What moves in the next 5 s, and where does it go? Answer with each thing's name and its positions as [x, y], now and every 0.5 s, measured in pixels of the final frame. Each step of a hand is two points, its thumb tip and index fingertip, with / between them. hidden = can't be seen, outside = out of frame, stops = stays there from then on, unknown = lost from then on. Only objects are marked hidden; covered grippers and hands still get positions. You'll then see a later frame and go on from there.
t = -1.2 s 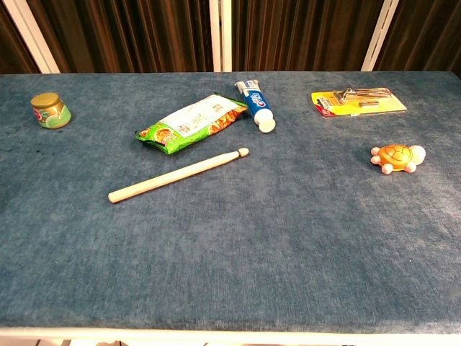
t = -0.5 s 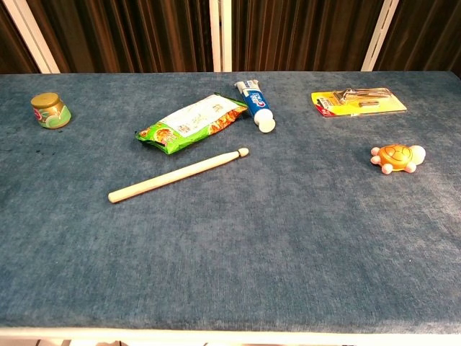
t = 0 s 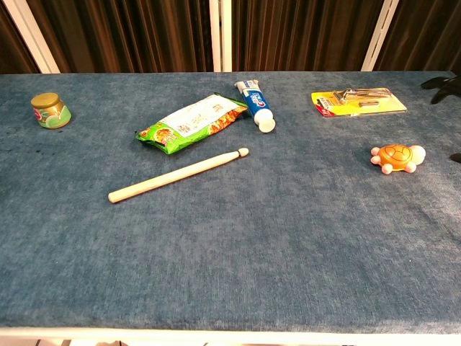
orange toy turtle: [398, 158] [397, 158] [392, 156] [391, 158] [392, 160] [391, 160] [392, 158] [392, 164] stops
five-fingered robot hand: [450, 156]/[432, 102] [413, 163]/[397, 129] [398, 162]/[381, 146] [396, 163]/[383, 146] [401, 169]/[387, 139] [402, 170]/[389, 134] [393, 163]/[388, 148] [395, 171]/[384, 139] [394, 171]/[385, 149] [393, 165]/[387, 150] [405, 167]/[391, 113]

